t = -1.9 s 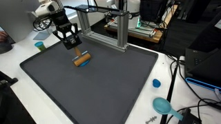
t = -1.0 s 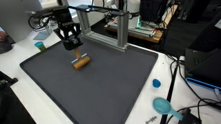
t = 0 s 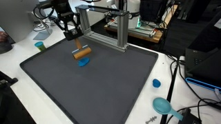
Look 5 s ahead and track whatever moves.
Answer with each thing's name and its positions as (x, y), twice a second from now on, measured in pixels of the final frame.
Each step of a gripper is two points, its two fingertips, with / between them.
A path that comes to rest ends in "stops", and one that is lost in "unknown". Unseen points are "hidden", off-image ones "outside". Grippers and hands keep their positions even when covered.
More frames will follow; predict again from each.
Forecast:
wooden roller with black mount: (78, 44) (78, 47) (79, 50) (80, 51) (80, 52) (80, 53) (77, 50) (81, 41) (77, 44) (79, 47) (80, 49)
gripper: (71, 36)/(78, 34) (72, 40)/(79, 37) (73, 44)/(80, 41) (74, 45)/(80, 42) (74, 46)/(80, 42) (74, 47)/(80, 44) (70, 40)/(78, 38) (74, 33)/(82, 31) (73, 36)/(80, 34) (73, 39)/(81, 37) (74, 42)/(81, 40)

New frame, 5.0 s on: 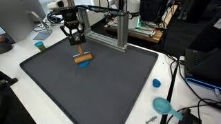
wooden roller with black mount: (80, 49) (79, 46) (77, 44) (85, 33) (93, 22) (91, 25) (92, 35) (96, 32) (101, 24) (106, 16) (109, 18)
gripper: (74, 42)/(81, 40) (73, 40)/(80, 38) (71, 38)/(78, 36) (73, 28)/(81, 28) (86, 10)/(95, 7) (84, 14)/(93, 12) (86, 27)/(94, 27) (92, 23)/(98, 23) (99, 9)/(105, 10) (103, 2)/(108, 3) (105, 7)/(111, 8)

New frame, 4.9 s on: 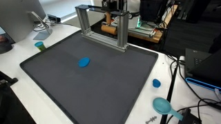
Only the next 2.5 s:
gripper: (105, 7)/(110, 7) (106, 8)/(111, 10) (107, 7)/(114, 8) (107, 5)/(117, 6) (106, 4)/(116, 6) (106, 1)/(117, 3)

